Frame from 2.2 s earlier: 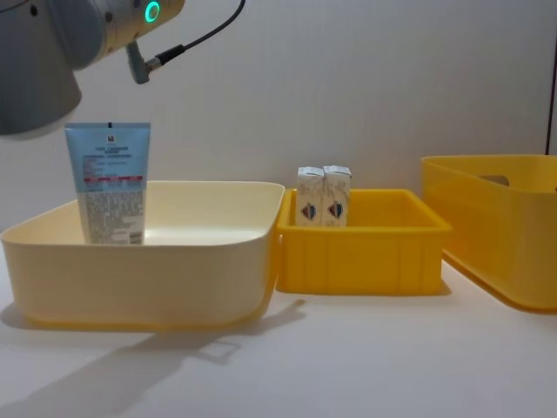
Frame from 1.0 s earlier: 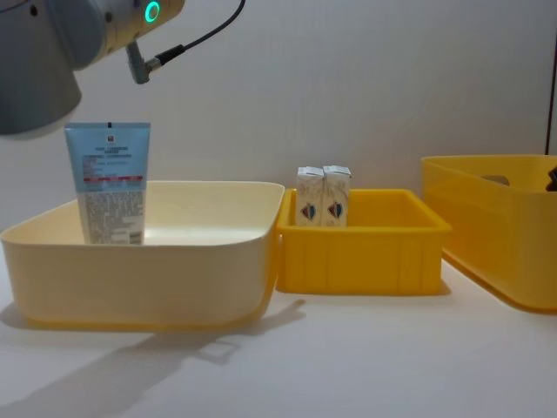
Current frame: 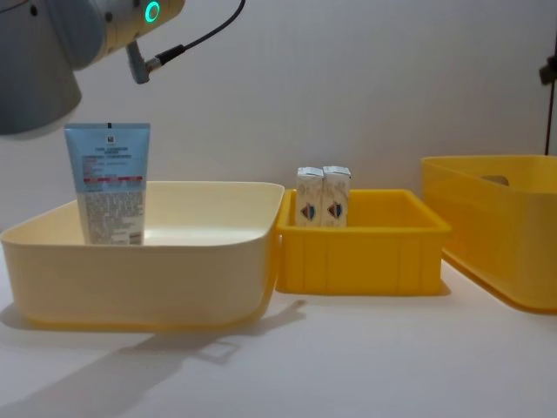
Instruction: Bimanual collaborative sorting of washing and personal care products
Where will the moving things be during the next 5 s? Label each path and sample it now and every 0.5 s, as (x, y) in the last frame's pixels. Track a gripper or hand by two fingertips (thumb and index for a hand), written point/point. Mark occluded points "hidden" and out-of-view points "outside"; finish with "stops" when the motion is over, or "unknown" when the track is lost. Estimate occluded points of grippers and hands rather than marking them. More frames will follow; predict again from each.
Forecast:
left gripper: outside outside outside (200, 45)/(278, 64) (175, 149)/(252, 179) (172, 159)/(250, 190) (169, 168)/(247, 201) (167, 174)/(245, 207) stops
right gripper: (542, 75)/(555, 66) outside outside outside outside outside outside outside outside (504, 69)/(555, 59) (489, 144)/(555, 134)

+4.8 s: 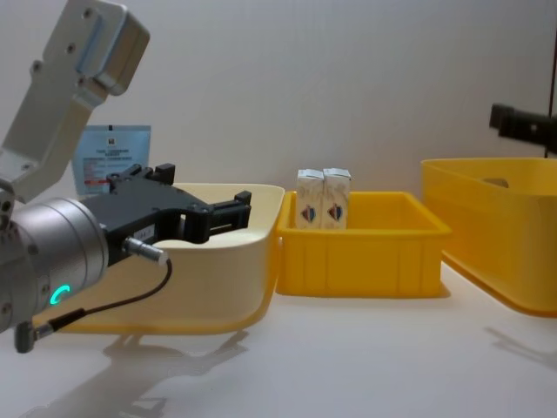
light blue cleanser tube: hidden hidden hidden hidden hidden hidden (420, 70) (200, 196) (229, 199) (234, 199) (236, 199)
white patterned soap box: hidden hidden hidden hidden (372, 228) (360, 230) (335, 230) (323, 237) (323, 237) (323, 237) (336, 226)
right gripper: (493, 117)/(555, 106) (481, 185)/(555, 176) (480, 199)/(555, 188) stops
human hand: outside outside (554, 124)/(540, 110) (505, 132)/(489, 118) (456, 141)/(439, 126) (507, 177)/(489, 163) (434, 88)/(414, 53) (198, 193)/(207, 151) (240, 167)/(213, 159) (313, 196)/(305, 176) (339, 211)/(300, 179)

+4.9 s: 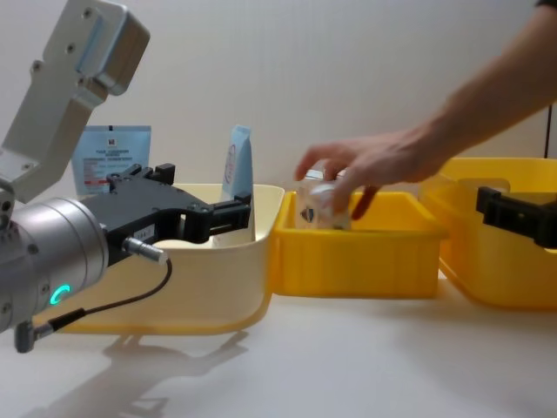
light blue cleanser tube: (111, 195) (111, 195) (111, 195) (120, 196) stops
white patterned soap box: (332, 226) (349, 223) (327, 229) (316, 231) (309, 233) (347, 225) (361, 228) stops
human hand: (335, 210)/(298, 178) (352, 213)/(312, 186) (294, 125)/(275, 104) (180, 151)/(156, 154) (252, 149)/(221, 140) (351, 198)/(312, 171) (369, 214)/(331, 188) outside outside outside outside

